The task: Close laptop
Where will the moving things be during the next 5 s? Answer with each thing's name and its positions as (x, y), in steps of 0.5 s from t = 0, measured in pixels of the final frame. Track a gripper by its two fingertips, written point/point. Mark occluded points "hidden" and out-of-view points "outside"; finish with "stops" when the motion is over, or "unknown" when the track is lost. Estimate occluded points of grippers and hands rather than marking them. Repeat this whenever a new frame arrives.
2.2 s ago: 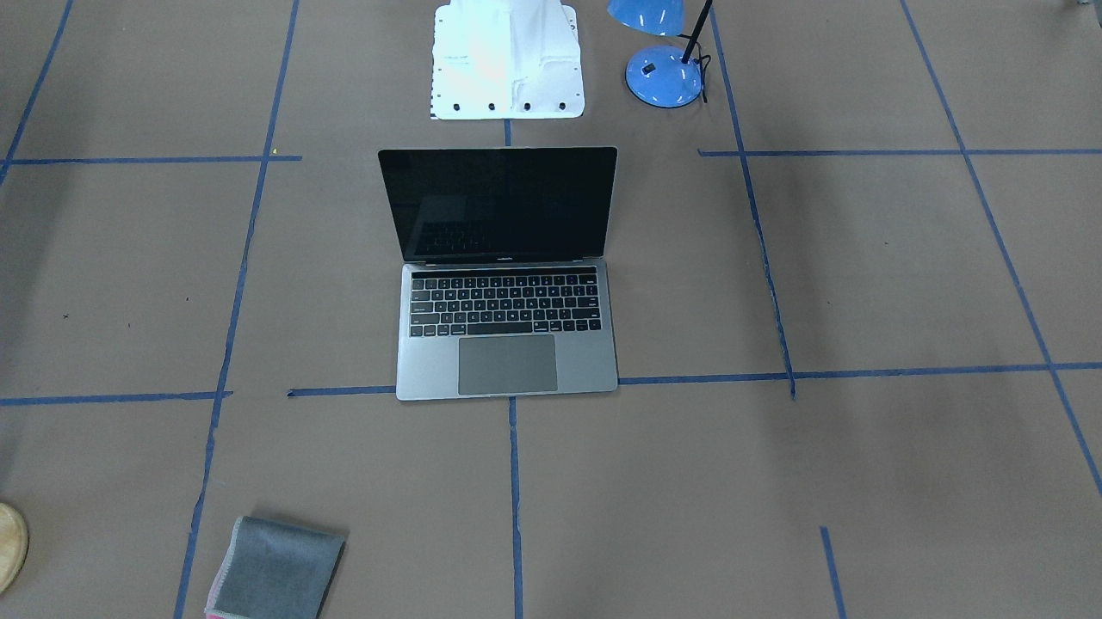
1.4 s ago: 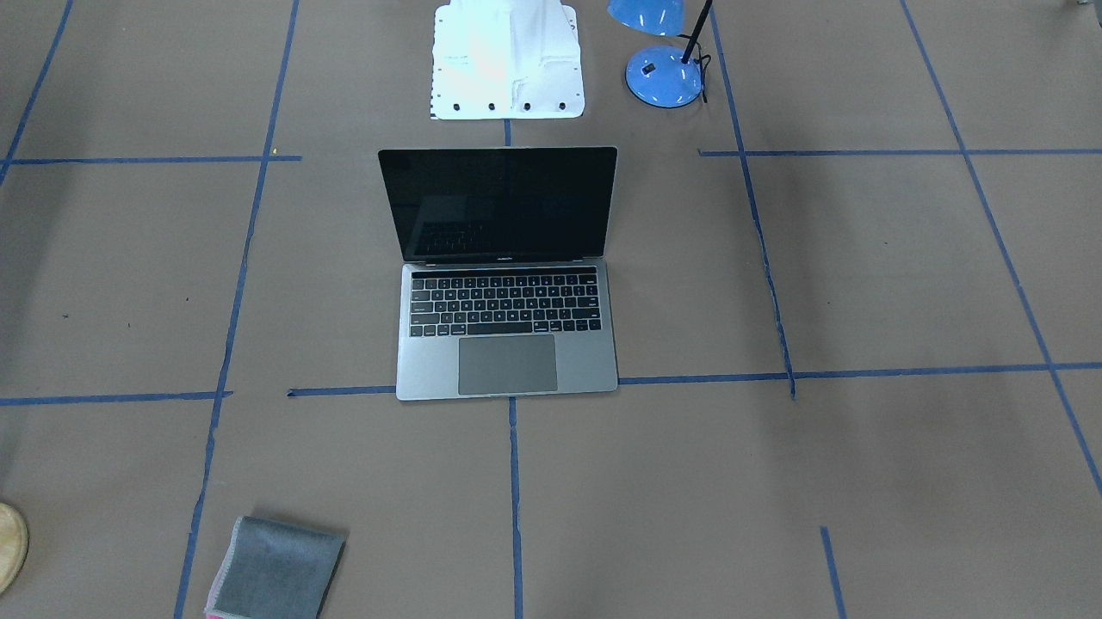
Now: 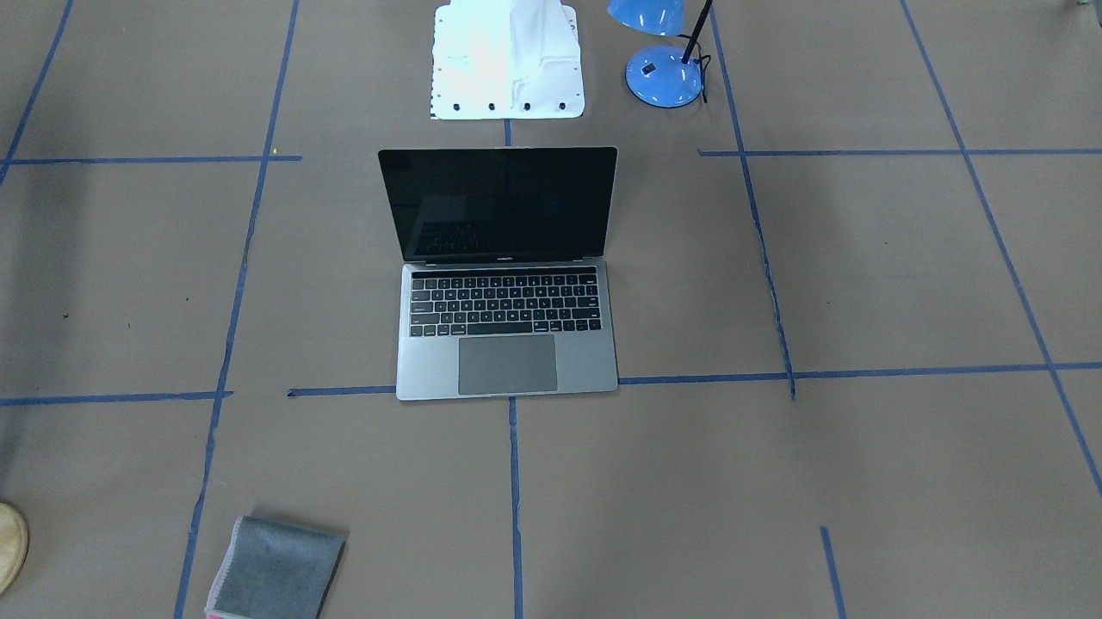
silver laptop: (503, 275) (503, 275) (503, 275) (503, 275) (503, 275) (503, 276) (503, 278) (503, 280) (504, 291) (505, 306) (506, 322)
robot's left gripper: outside (974, 172)/(908, 166) (767, 100)/(715, 93) (624, 69)/(623, 69) (566, 89)/(565, 89) (545, 124)/(545, 124) (537, 152)/(537, 152) (544, 171)/(544, 170) (551, 206)/(550, 206) (544, 245)/(543, 244) (549, 286)/(548, 286)
robot's right gripper: outside outside (189, 175)/(153, 184) (324, 134)/(323, 134) (400, 128)/(400, 128) (434, 147)/(434, 147) (438, 163)/(438, 163) (447, 188)/(447, 188) (441, 212)/(441, 212) (436, 249)/(436, 249) (433, 289)/(433, 289)

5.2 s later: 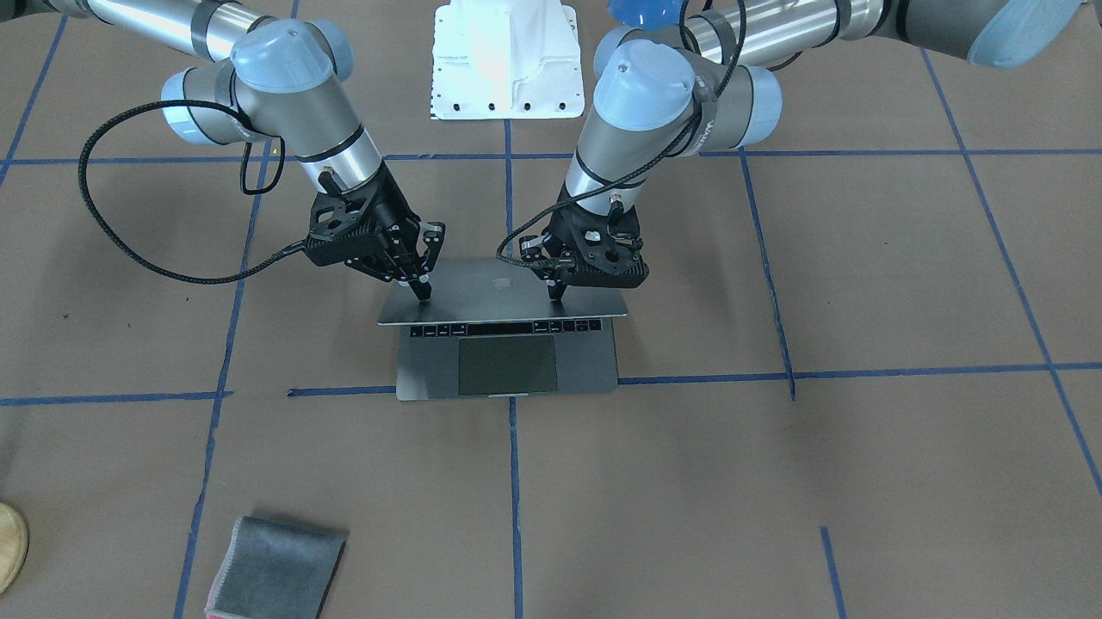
robot's left gripper: (553, 298)/(552, 298) (561, 323)/(560, 323) (570, 342)/(570, 342) (574, 352)/(574, 352) (580, 357)/(578, 357) (682, 325)/(628, 331) (891, 250)/(816, 245) outside/(1089, 197) outside outside outside
robot's right gripper: (432, 300)/(432, 300) (442, 328)/(442, 328) (442, 337)/(442, 337) (437, 337)/(437, 337) (430, 334)/(426, 335) (379, 314)/(334, 320) (202, 272)/(121, 289) outside outside outside outside

